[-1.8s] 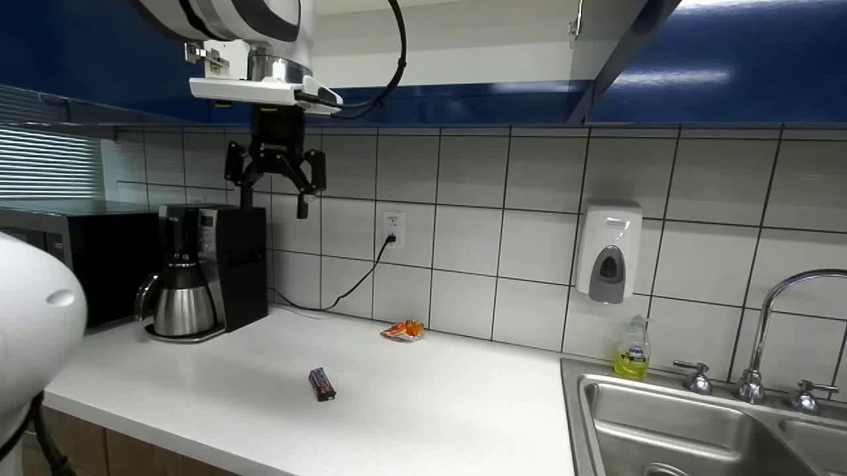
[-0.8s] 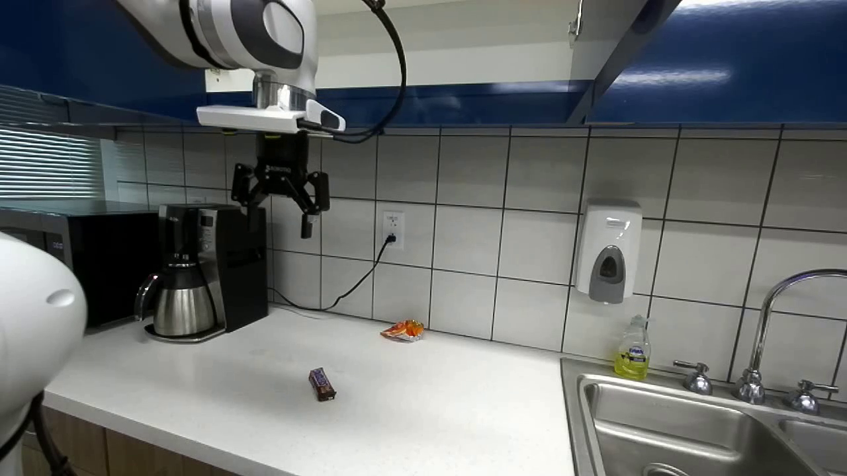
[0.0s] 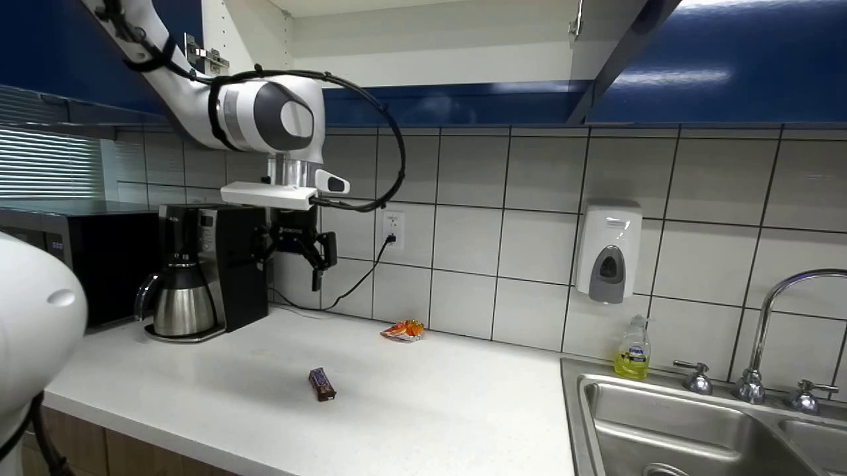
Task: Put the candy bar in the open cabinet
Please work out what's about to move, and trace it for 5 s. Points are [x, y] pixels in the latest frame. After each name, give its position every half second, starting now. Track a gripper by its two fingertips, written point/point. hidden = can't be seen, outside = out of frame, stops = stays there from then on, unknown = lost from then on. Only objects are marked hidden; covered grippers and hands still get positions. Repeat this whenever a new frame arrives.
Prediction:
gripper: [316, 289]/[270, 285] [322, 320]/[278, 315] [329, 342]/[288, 336] [339, 352]/[300, 349] [339, 365]/[300, 362] [340, 365]/[301, 363] [348, 364]/[307, 367] [343, 369]/[301, 374] [343, 371]/[303, 378] [342, 375]/[302, 382] [340, 377]/[301, 385]

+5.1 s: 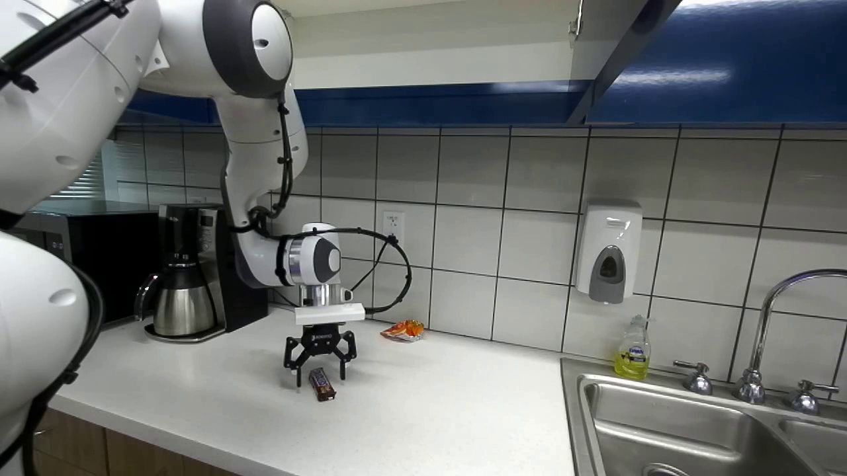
brown candy bar: [322, 385] [322, 385] [324, 383] [324, 380] [317, 375] [299, 378] [288, 351] [282, 285] [273, 201] [273, 130] [281, 82]
gripper: [340, 378]/[301, 386] [335, 384]/[309, 389] [330, 387]/[316, 390] [334, 381]/[319, 384] [327, 377]/[311, 378] [310, 383]/[293, 382] [296, 362]/[278, 361] [297, 292]/[279, 292] [286, 204]/[267, 204] [283, 122]/[264, 123] [294, 86]/[277, 86]

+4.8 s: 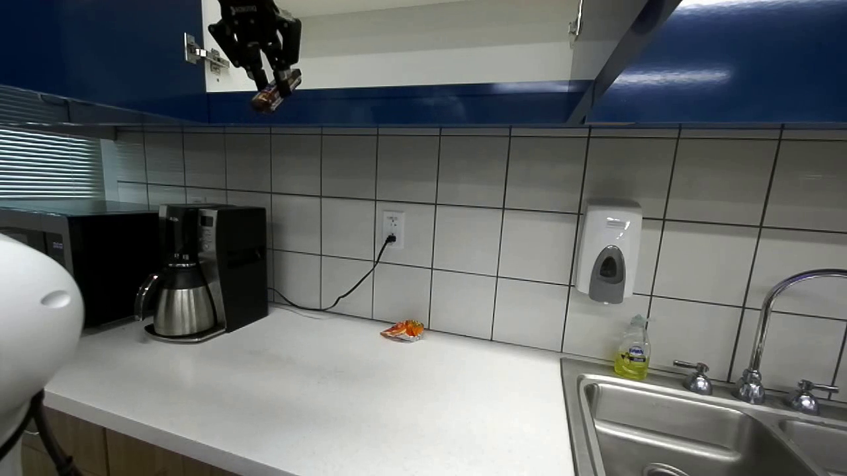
brown candy bar: [277, 91] [288, 69] [304, 60] [320, 50] [333, 47] [343, 59] [349, 67] [352, 72] [354, 76] [356, 84] [356, 87]
gripper: [288, 96]/[270, 97] [301, 70]/[284, 71] [312, 63]/[297, 62] [330, 56]/[316, 56] [340, 46]/[327, 45] [350, 64]/[338, 63] [355, 71]/[343, 71] [358, 78]/[346, 77] [361, 82]/[350, 81] [366, 87]/[349, 85] [374, 87]/[345, 85]

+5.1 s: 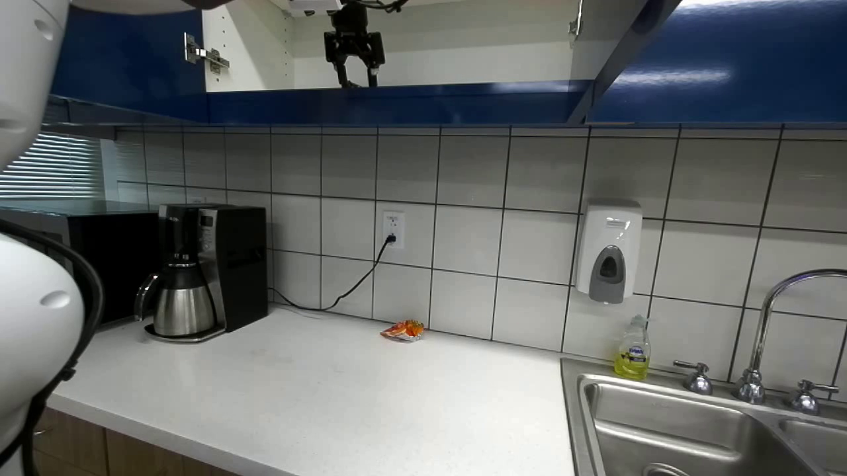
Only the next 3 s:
gripper: [374, 87]/[345, 85] [376, 79]/[347, 77] [375, 64]/[345, 63] [366, 60]/[334, 58] [351, 79]/[314, 79] [333, 127]/[290, 127] [316, 200]/[270, 197]

